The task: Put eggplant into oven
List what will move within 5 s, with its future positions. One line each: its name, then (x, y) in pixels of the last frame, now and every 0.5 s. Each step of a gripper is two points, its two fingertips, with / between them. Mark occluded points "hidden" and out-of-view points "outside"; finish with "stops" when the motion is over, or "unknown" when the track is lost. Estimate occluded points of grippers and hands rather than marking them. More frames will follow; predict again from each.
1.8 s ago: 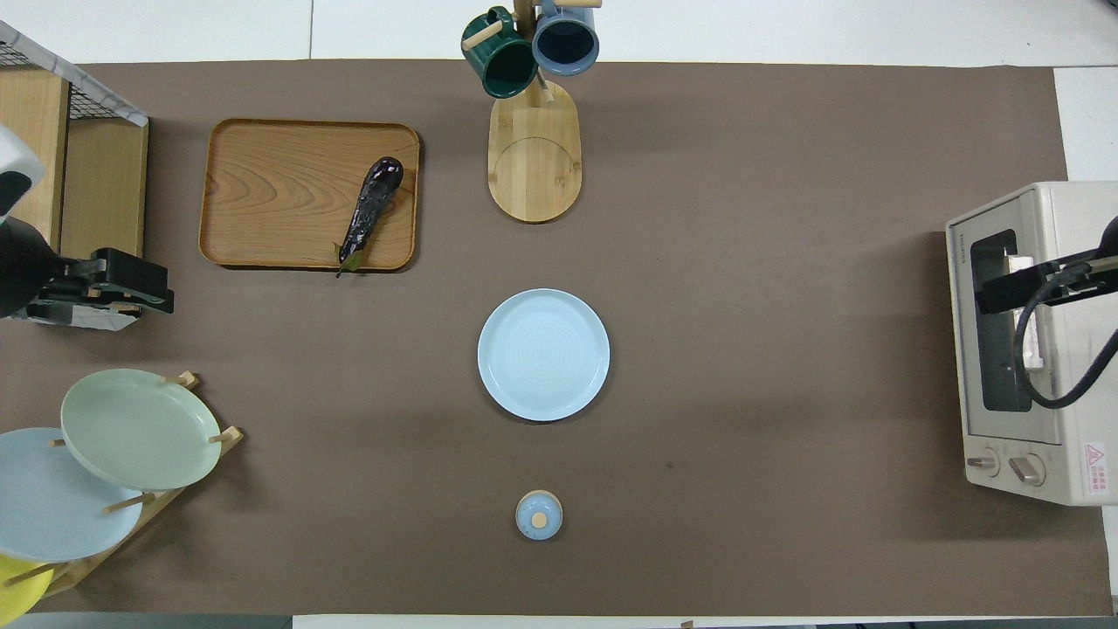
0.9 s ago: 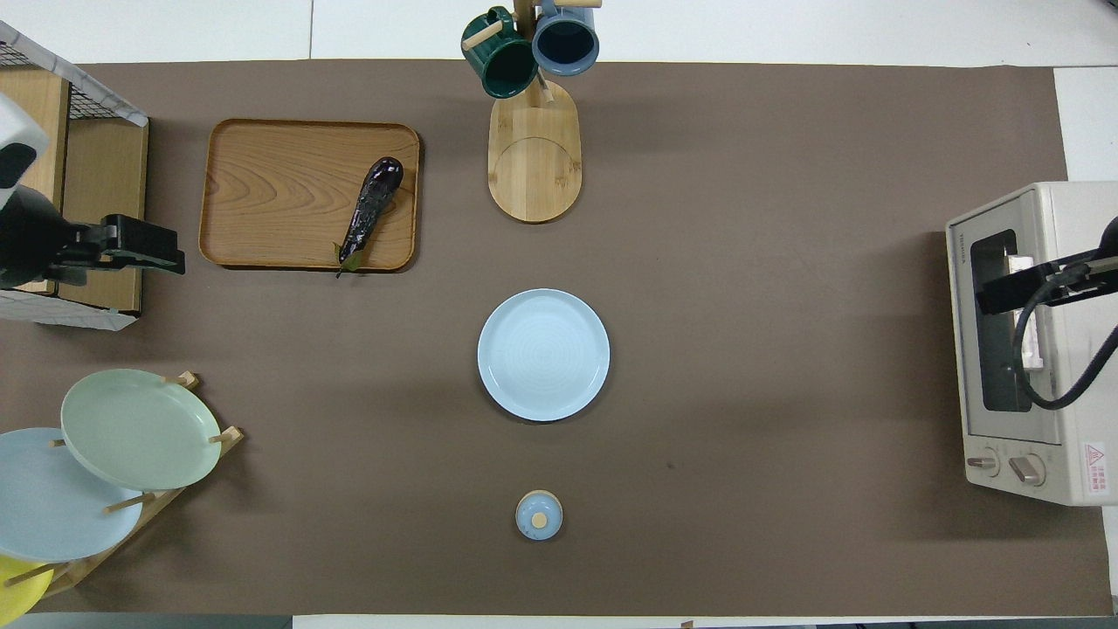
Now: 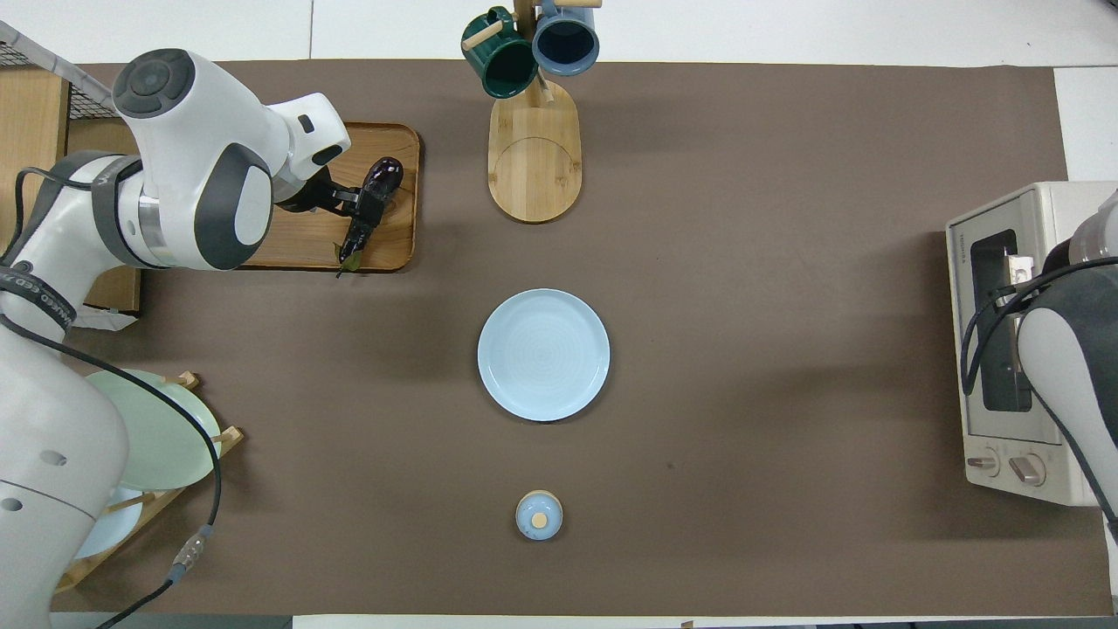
dark purple eggplant: (370, 211) (370, 211) (370, 211) (370, 211) (367, 209) (359, 206) (427, 262) (505, 321) (545, 350) (554, 355) (556, 355)
toaster oven door with glass window: (1001, 321) (1001, 321) (1000, 321) (951, 324) (921, 326) (909, 328) stops
robot's left gripper: (370, 216)/(313, 202) (379, 226)/(328, 208) (378, 229)/(337, 215) (372, 231)/(341, 221) (362, 228)/(346, 223) (356, 222)/(339, 217) (412, 267)/(391, 265) (541, 364)/(521, 366) (558, 369)/(540, 373) (556, 356)/(512, 364) (408, 264)/(338, 272)
robot's right gripper: (1019, 306)/(1018, 306) (1025, 314)/(1024, 315) (1016, 314)/(1016, 314) (910, 311)/(910, 311) (853, 306)/(852, 306) (829, 308)/(828, 308) (796, 304)/(792, 304) (838, 295)/(781, 304) (839, 291)/(774, 301) (834, 285)/(769, 296) (682, 290)/(611, 302)

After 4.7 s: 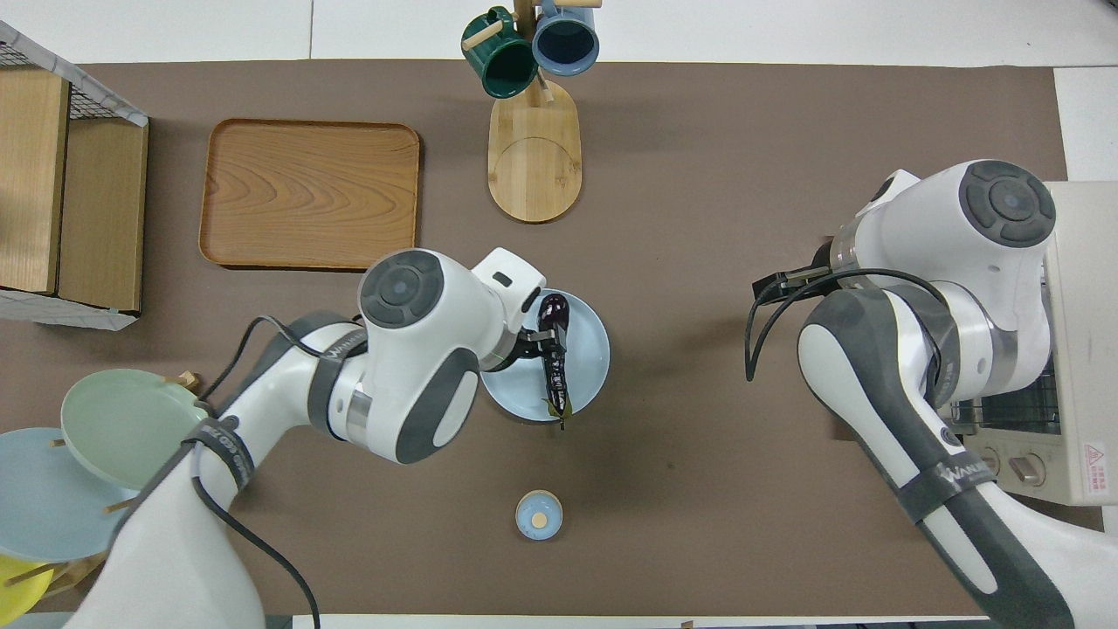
dark purple eggplant: (556, 355) (556, 355) (556, 355) (556, 355) (553, 355) (604, 334) (706, 294) hidden hidden hidden hidden
light blue plate: (543, 355) (543, 355) (543, 355) (543, 355) (543, 355) (595, 338) (699, 304) hidden (970, 301) (985, 303) (990, 306)
robot's left gripper: (513, 317)/(451, 328) (366, 247)/(292, 253) (235, 253)/(154, 255) (182, 289)/(93, 291) (176, 274)/(85, 276) (178, 279)/(88, 281) (174, 278)/(84, 281) (166, 281)/(75, 284) stops
robot's right gripper: (810, 280)/(744, 293) (599, 308)/(527, 316) (514, 318)/(451, 322) (510, 331)/(469, 334) (497, 348)/(472, 350) (509, 341)/(506, 342) (600, 301)/(598, 302) (800, 307)/(798, 308) (907, 318)/(905, 319) (928, 326)/(926, 327) (936, 333)/(913, 339)

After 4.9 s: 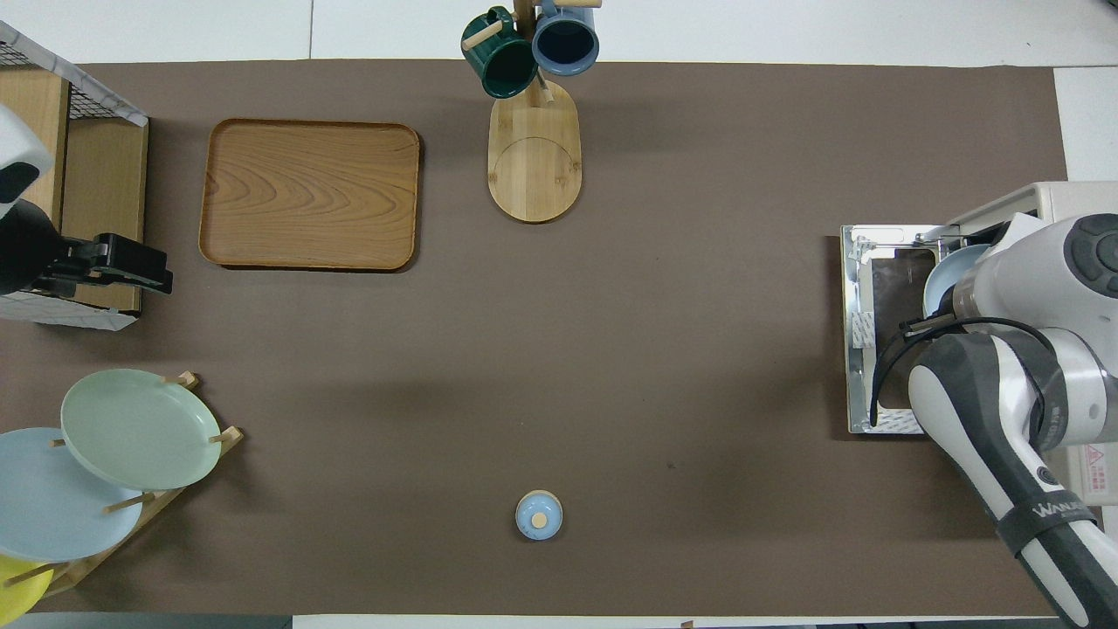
light blue plate: (990, 306) hidden (1024, 313) (1024, 313) (1024, 313) (1024, 313) (1024, 313) hidden hidden hidden hidden
toaster oven door with glass window: (907, 328) (907, 328) (907, 328) (907, 328) (907, 328) (907, 328) (922, 326) (976, 321) (1001, 321) stops
robot's right gripper: (937, 334)/(916, 339) (864, 311)/(863, 311) (809, 315)/(808, 316) (824, 322)/(823, 322) (835, 318)/(834, 319) (840, 315)/(839, 316) (858, 312)/(858, 312) (980, 301)/(980, 302) (1039, 305)/(1036, 306) (1077, 276)/(1018, 295) (1081, 273)/(992, 298)

